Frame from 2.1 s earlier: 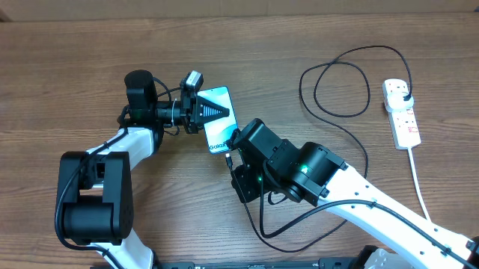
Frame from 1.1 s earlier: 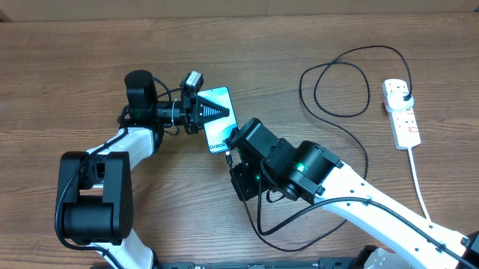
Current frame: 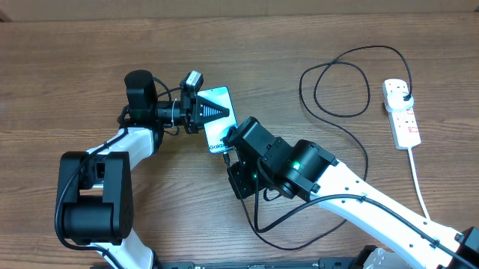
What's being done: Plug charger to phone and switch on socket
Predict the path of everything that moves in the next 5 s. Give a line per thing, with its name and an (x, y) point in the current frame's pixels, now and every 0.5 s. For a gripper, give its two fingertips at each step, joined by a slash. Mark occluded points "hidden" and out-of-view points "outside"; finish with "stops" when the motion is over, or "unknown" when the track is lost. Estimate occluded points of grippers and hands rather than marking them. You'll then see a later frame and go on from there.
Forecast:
robot's right gripper: (235, 180)/(235, 180) (236, 181)/(236, 181) (236, 181)/(236, 181) (232, 178)/(232, 178) (236, 172)/(236, 172) (229, 164)/(234, 162) (215, 174)/(249, 157) (223, 171)/(239, 164) (226, 170)/(235, 166) (226, 166)/(231, 164) (229, 164)/(230, 163)

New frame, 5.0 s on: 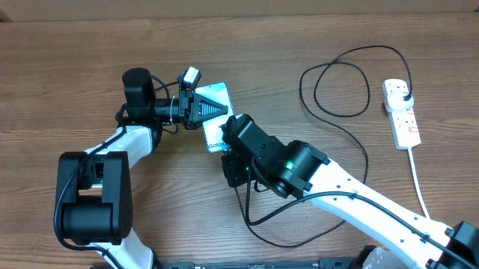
blue Galaxy smartphone: (216, 117) (216, 117) (216, 117) (215, 116) (220, 113) (248, 111) (276, 108) (239, 129) (214, 144) (217, 145) (220, 145)
black charger cable plug: (227, 155) (226, 155) (226, 155) (226, 153) (233, 151) (259, 150) (284, 149) (241, 167) (212, 179) (216, 178) (220, 178)
robot's left gripper: (227, 111)/(227, 111) (227, 111)/(227, 111) (227, 111)/(227, 111) (227, 110)/(227, 110) (227, 107)/(227, 107) (238, 109)/(238, 109) (284, 102)/(284, 102) (225, 132)/(225, 132) (226, 146)/(226, 146) (223, 143)/(228, 142) (220, 142)/(231, 141)
robot's right gripper: (229, 164)/(230, 163) (224, 165)/(233, 162) (228, 164)/(229, 164) (228, 161)/(228, 161) (222, 159)/(230, 157) (222, 158)/(248, 150) (285, 167)/(328, 157) (299, 169)/(342, 164) (283, 162)/(326, 160) (259, 153)/(301, 155) (250, 141)/(291, 144)

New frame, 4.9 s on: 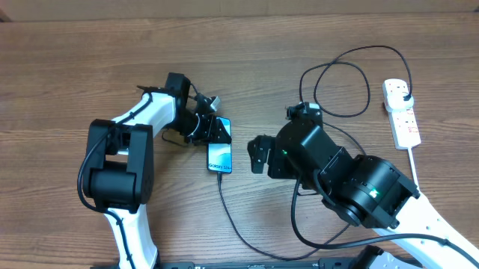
robot's left gripper: (221, 142)/(230, 141) (218, 139)/(232, 138) (216, 138)/(231, 137) (211, 139)/(228, 138) (186, 144)/(217, 144) (155, 130)/(196, 136) (133, 163)/(177, 166) stops
robot's right gripper: (253, 145)/(294, 147) (243, 130)/(284, 134) (241, 132)/(282, 136) (240, 134)/(281, 138) (248, 138)/(272, 140) (320, 152)/(322, 153) (401, 128)/(402, 130) (439, 135)/(439, 135) (427, 114)/(427, 114) (417, 106)/(417, 106) (416, 110)/(416, 110)

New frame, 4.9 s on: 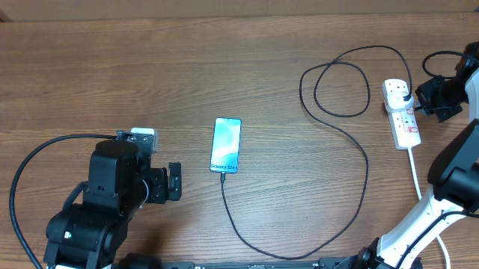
robot's left gripper: (134, 164)/(178, 167) (134, 164)/(178, 167) (134, 164)/(178, 167) (134, 164)/(178, 167) (112, 175)/(160, 175) (95, 196)/(147, 196) (86, 226)/(138, 217) (85, 229)/(136, 219) (82, 242)/(135, 232) stops
robot's right gripper: (418, 109)/(418, 109) (412, 112)/(412, 112) (408, 113)/(408, 113) (396, 119)/(396, 119) outside outside outside outside outside outside outside

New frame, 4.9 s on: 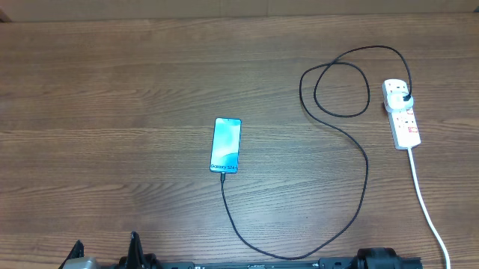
robot's right gripper: outside outside outside outside outside outside outside (455, 151)/(467, 159) (400, 140)/(416, 157) (385, 144)/(403, 163) (385, 144)/(403, 163)

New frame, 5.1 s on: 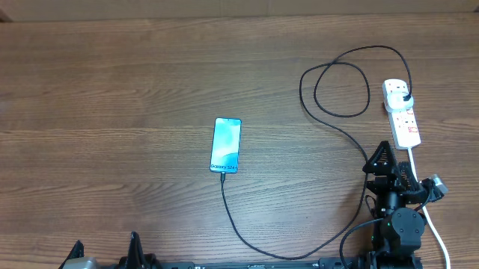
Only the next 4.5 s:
robot's left gripper: (82, 242)/(135, 232) (82, 242)/(135, 232) (82, 242)/(135, 232) (82, 242)/(135, 232) (82, 242)/(135, 232) (82, 242)/(135, 232) (82, 241)/(135, 233) (111, 180)/(158, 181) (134, 160)/(175, 164) (132, 155)/(172, 156)
robot's right gripper: (385, 144)/(403, 163) (385, 144)/(403, 163) (389, 143)/(407, 162) (368, 144)/(402, 155) (359, 146)/(398, 152) stops

